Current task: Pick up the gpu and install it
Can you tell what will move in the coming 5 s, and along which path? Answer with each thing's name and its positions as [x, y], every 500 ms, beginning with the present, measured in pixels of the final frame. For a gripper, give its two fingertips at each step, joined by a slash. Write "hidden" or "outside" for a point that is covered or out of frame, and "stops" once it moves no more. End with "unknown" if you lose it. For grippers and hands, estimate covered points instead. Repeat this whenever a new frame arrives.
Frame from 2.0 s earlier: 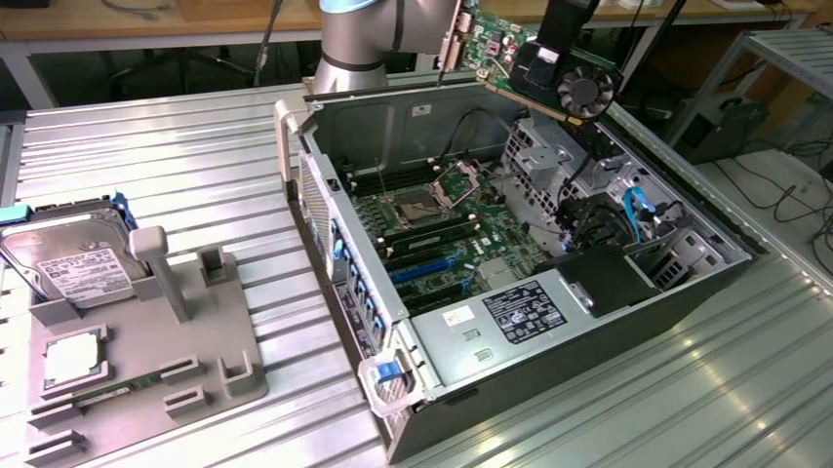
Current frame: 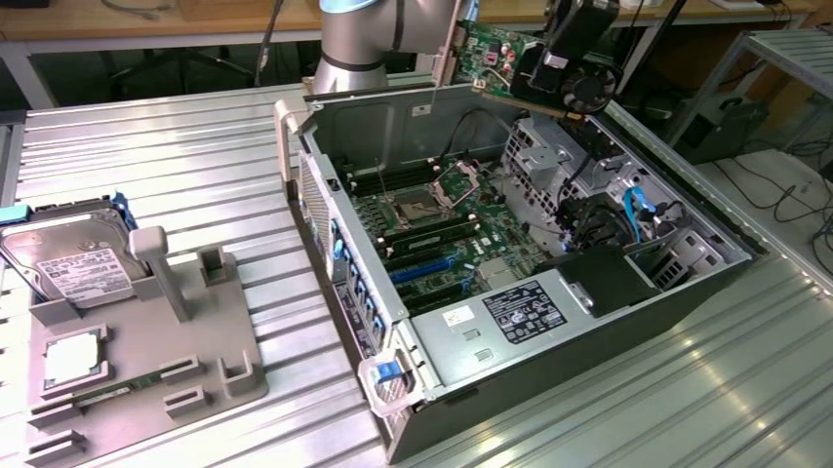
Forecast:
graphics card with black fan: [527, 66] [526, 67] [525, 68] [524, 69] [524, 71] [523, 77] [523, 86] [523, 95] [516, 107] [497, 124] [479, 142]
gripper: [541, 76]/[543, 85] [541, 76]/[543, 86] [540, 77]/[544, 87] [540, 78]/[544, 88] [540, 78]/[545, 89] [539, 79]/[545, 89] [538, 80]/[546, 90] [537, 83]/[548, 93] [533, 113]/[543, 124] [510, 127]/[519, 137] [487, 146]/[496, 156]

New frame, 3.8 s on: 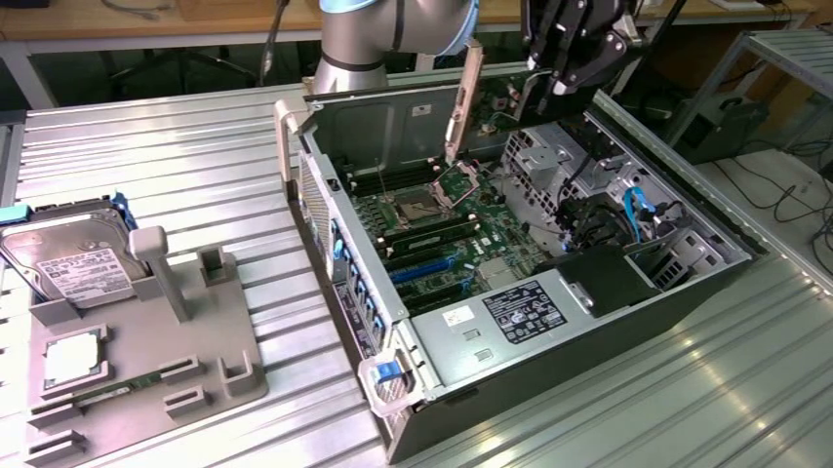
graphics card with black fan: [523, 100] [505, 117] [486, 135] [477, 145] [475, 150] [472, 154] [469, 157] [462, 165] [461, 170] [456, 177] [451, 182]
gripper: [536, 98]/[547, 109] [527, 119]/[537, 129] [489, 143]/[497, 154] [486, 150]/[494, 160] [482, 153]/[490, 164] [478, 155]/[486, 165] [475, 158]/[483, 168] [470, 164]/[478, 174] [470, 167]/[478, 178] [465, 173]/[473, 184] [460, 179]/[467, 190]

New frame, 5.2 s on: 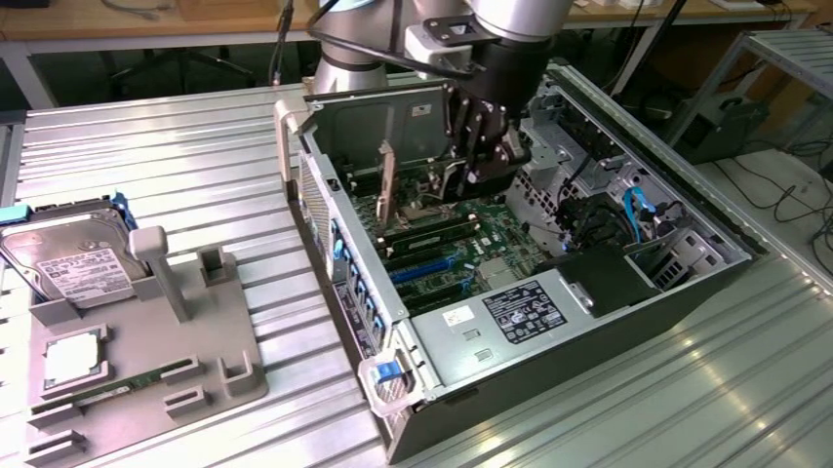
graphics card with black fan: [449, 183] [445, 190] [444, 195] [444, 199] [441, 205] [439, 210] [437, 216] [434, 221] [433, 227] [432, 232] [431, 238]
gripper: [457, 182]/[465, 193] [454, 189]/[461, 199] [454, 195]/[461, 206] [450, 201]/[457, 212] [447, 207]/[454, 218] [446, 213]/[453, 224] [445, 218]/[451, 229] [442, 223]/[449, 234] [442, 230]/[449, 241] [441, 235]/[448, 246] [440, 240]/[447, 251]

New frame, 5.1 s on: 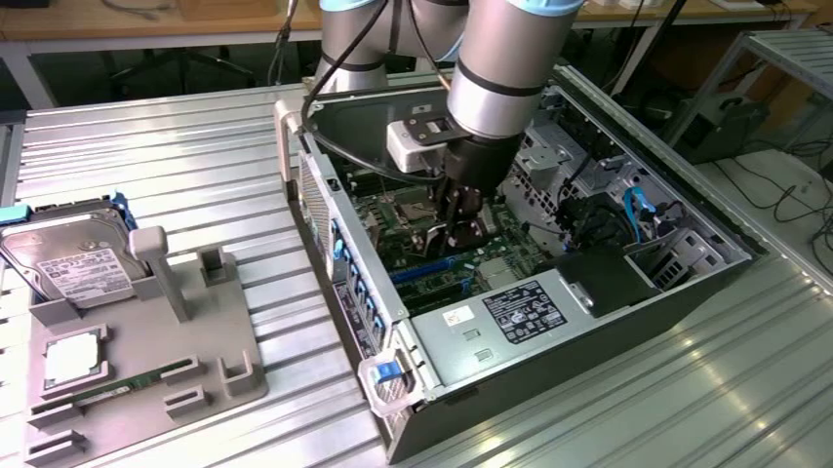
graphics card with black fan: [431, 238] [426, 241] [424, 242] [422, 243] [422, 245] stops

